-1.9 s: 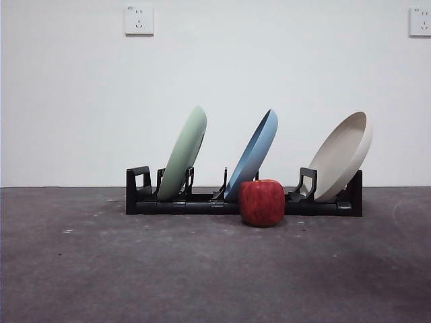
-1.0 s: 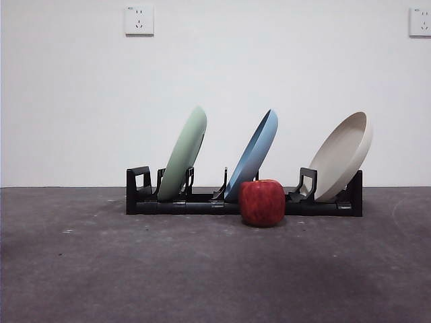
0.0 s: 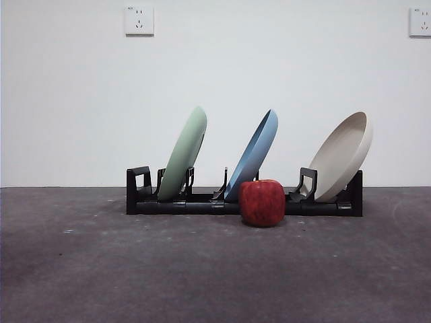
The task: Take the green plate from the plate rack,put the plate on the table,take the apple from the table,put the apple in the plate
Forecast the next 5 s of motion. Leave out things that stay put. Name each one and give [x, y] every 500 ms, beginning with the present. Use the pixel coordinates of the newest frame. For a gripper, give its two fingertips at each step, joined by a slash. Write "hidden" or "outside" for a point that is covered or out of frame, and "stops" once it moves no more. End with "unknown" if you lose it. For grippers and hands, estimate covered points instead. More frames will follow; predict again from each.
green plate: [182, 153] [182, 153] [182, 153] [182, 153] [182, 153] [183, 153] [185, 130] [154, 54] [159, 86] [185, 188] [200, 246]
left gripper: outside outside [100, 41]/[135, 2] [154, 82]/[189, 57] [183, 116]/[214, 104] [192, 129]/[205, 130] [190, 100]/[200, 104] [168, 20]/[176, 24] [182, 69]/[188, 77] [206, 196]/[216, 208] [217, 265]/[233, 263]

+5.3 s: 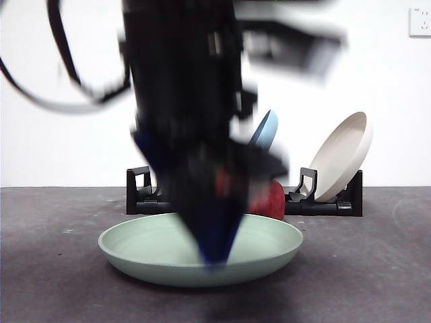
red apple: [261, 203] [261, 203] [261, 203] [262, 203] [263, 203] [257, 169] [210, 195] [218, 219] [215, 221] stops
left gripper: [214, 264]/[233, 242] [197, 36]/[242, 18] outside outside outside outside outside outside outside outside outside
right gripper: outside outside [248, 142]/[303, 159] [237, 186]/[285, 193] [241, 191]/[280, 194] [236, 157]/[275, 160] [183, 182]/[234, 179] [189, 206]/[242, 204] [206, 142]/[269, 157] outside outside

